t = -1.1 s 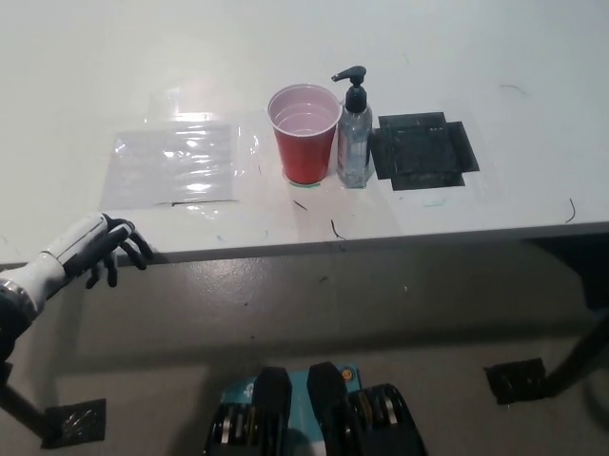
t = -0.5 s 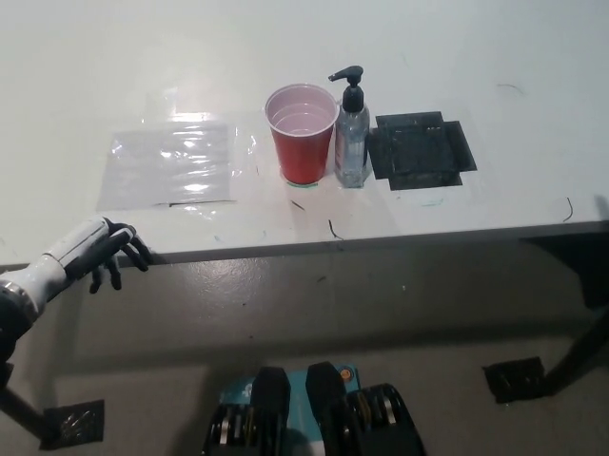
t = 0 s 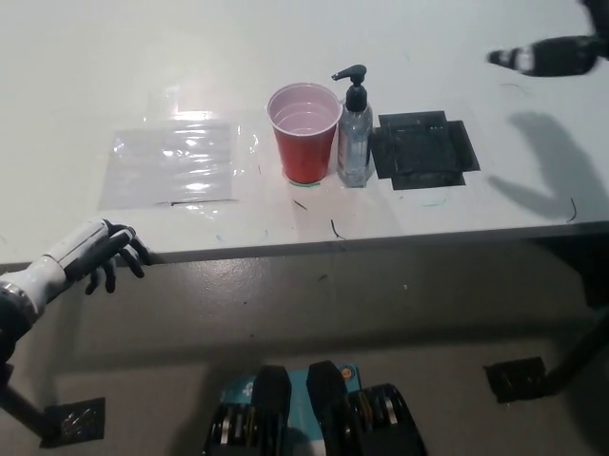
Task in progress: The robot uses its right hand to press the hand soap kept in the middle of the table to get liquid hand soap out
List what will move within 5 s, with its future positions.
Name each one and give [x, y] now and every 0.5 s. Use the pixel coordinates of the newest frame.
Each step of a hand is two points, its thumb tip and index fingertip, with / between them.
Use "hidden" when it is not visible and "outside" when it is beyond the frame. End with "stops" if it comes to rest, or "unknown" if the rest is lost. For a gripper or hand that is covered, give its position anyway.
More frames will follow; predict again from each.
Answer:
left hand: [130, 234]/[150, 264] [133, 236]/[154, 266] [135, 233]/[156, 263] [140, 226]/[159, 258] [145, 225]/[164, 257] [149, 220]/[168, 252] [153, 208]/[172, 240] [155, 201]/[170, 235] [156, 188]/[170, 220] [156, 174]/[169, 208] [158, 173]/[171, 208]
right hand: [488, 58]/[519, 0] [406, 42]/[428, 0] [349, 79]/[345, 0] [320, 117]/[303, 5] [319, 133]/[297, 22] [328, 150]/[295, 46] [334, 158]/[295, 57] [344, 152]/[305, 57] [339, 150]/[304, 52] [336, 149]/[306, 49] [334, 149]/[309, 48]

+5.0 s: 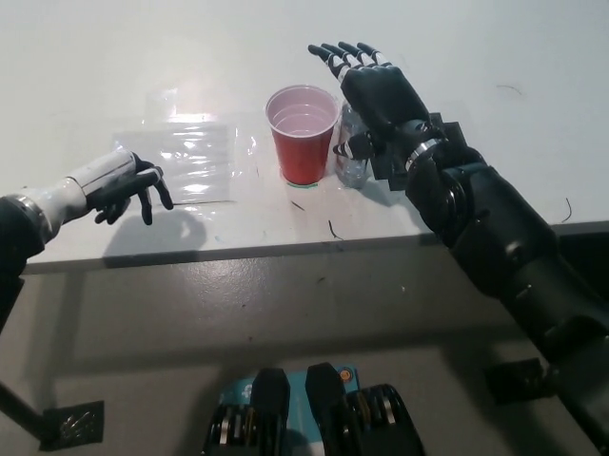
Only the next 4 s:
left hand: [158, 173]/[171, 208] [158, 160]/[171, 196] [157, 158]/[170, 192] [158, 159]/[169, 194] [158, 168]/[170, 204] [156, 201]/[167, 237] [151, 212]/[163, 247] [140, 226]/[152, 261] [133, 223]/[147, 259]
right hand: [334, 149]/[309, 48] [322, 153]/[300, 49] [311, 155]/[297, 49] [313, 156]/[302, 48] [314, 158]/[304, 50] [353, 127]/[349, 12] [359, 45]/[366, 0] [464, 69]/[485, 0] [550, 162]/[607, 48]

